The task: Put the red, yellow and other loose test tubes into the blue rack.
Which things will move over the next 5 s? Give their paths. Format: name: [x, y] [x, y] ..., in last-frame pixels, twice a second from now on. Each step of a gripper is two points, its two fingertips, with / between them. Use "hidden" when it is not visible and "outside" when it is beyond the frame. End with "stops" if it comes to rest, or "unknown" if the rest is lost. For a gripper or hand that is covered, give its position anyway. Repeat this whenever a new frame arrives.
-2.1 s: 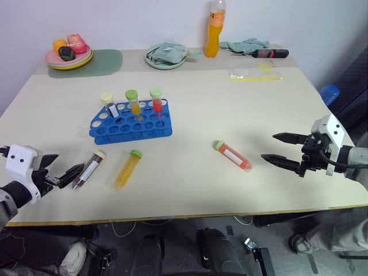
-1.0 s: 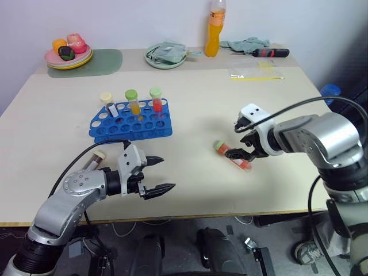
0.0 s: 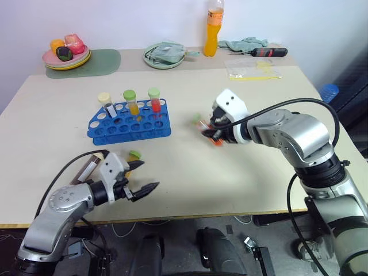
red test tube with green cap: [208, 130] [168, 108] [156, 109] [152, 109] [152, 109] [154, 115] [154, 118] [156, 118] [159, 118] [162, 117] [163, 117]
yellow test tube with green cap: [127, 170] [125, 171] [125, 171] [124, 171] [124, 171] [125, 171] [124, 171] [124, 171] [121, 153] [109, 109] [133, 105]
left gripper: [145, 162]/[160, 182] [119, 144]/[139, 159] [112, 138]/[135, 151] [114, 139]/[137, 152] [114, 139]/[137, 151] [109, 139]/[132, 150] [103, 156]/[124, 165] [110, 167]/[127, 175] [113, 150]/[129, 156] [101, 106]/[118, 109] [126, 103]/[139, 102]
right gripper: [212, 126]/[202, 133] [172, 103]/[163, 108] [160, 103]/[149, 107] [155, 102]/[145, 107] [155, 102]/[145, 107] [149, 90]/[133, 105] [160, 108]/[149, 136] [171, 131]/[167, 164] [170, 136]/[167, 169] [171, 135]/[165, 167] [171, 130]/[161, 159]

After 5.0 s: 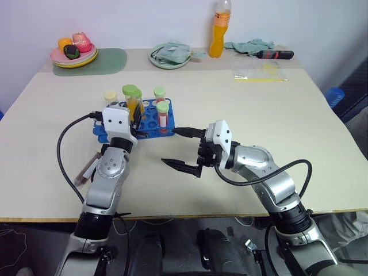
yellow test tube with green cap: [133, 105] [136, 107] [137, 112] [137, 120] [135, 120] [133, 121] [133, 120] [137, 120] stops
dark brown test tube with cream cap: [92, 167] [92, 167] [92, 168] [91, 168] hidden [86, 171] [86, 167] [80, 121] [91, 102] [109, 112] [111, 113]
left gripper: [126, 103]/[139, 102] [129, 106]/[143, 105] [128, 109]/[145, 108] [122, 110]/[147, 111] [92, 127]/[116, 133] [77, 160]/[96, 167] [77, 167]/[88, 172] [74, 124]/[87, 125] [86, 105]/[100, 104] [104, 112]/[117, 112] [106, 114]/[119, 114]

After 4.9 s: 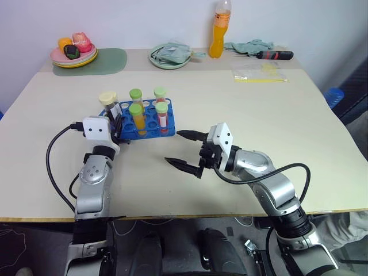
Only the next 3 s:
dark brown test tube with cream cap: [111, 113] [109, 113] [110, 113] [111, 114] [112, 115] [112, 117] [113, 120]
left gripper: [106, 113]/[120, 113] [104, 115]/[117, 115] [105, 115]/[118, 115] [107, 116]/[120, 116] [108, 117]/[121, 118] [108, 119]/[121, 119] [106, 121]/[124, 121]

